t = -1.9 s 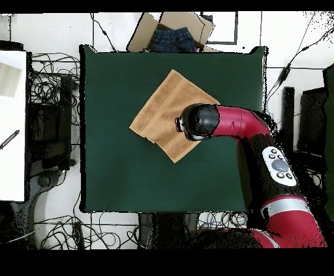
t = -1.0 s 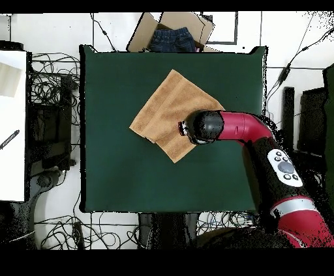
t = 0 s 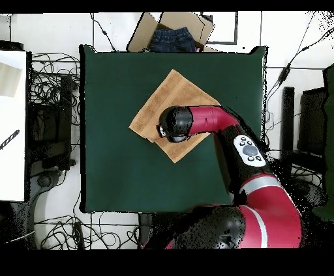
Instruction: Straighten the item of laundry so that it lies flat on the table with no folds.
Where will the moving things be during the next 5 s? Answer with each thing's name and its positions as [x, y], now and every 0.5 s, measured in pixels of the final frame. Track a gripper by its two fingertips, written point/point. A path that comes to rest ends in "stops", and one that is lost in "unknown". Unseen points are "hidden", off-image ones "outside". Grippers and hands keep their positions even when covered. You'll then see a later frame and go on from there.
gripper: [164, 131]/[173, 127] [162, 131]/[171, 127] [164, 125]/[173, 121] [164, 115]/[174, 112] [159, 112]/[169, 108] [151, 108]/[161, 104] [148, 110]/[158, 106] [147, 111]/[156, 107] [146, 111]/[154, 107] [145, 116]/[154, 112] [145, 116]/[153, 112]

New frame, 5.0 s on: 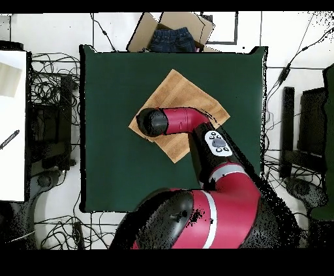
tan towel: [177, 117] [177, 117] [178, 117] [177, 116] [168, 115] [158, 115] stops
gripper: [145, 116]/[153, 112] [146, 115]/[153, 112] [150, 113]/[150, 113] [150, 113]/[150, 113] [137, 113]/[137, 113] [123, 118]/[123, 118] [121, 118]/[129, 114] [121, 117]/[130, 114] [121, 118]/[131, 115] [120, 118]/[131, 114] [119, 121]/[130, 117]

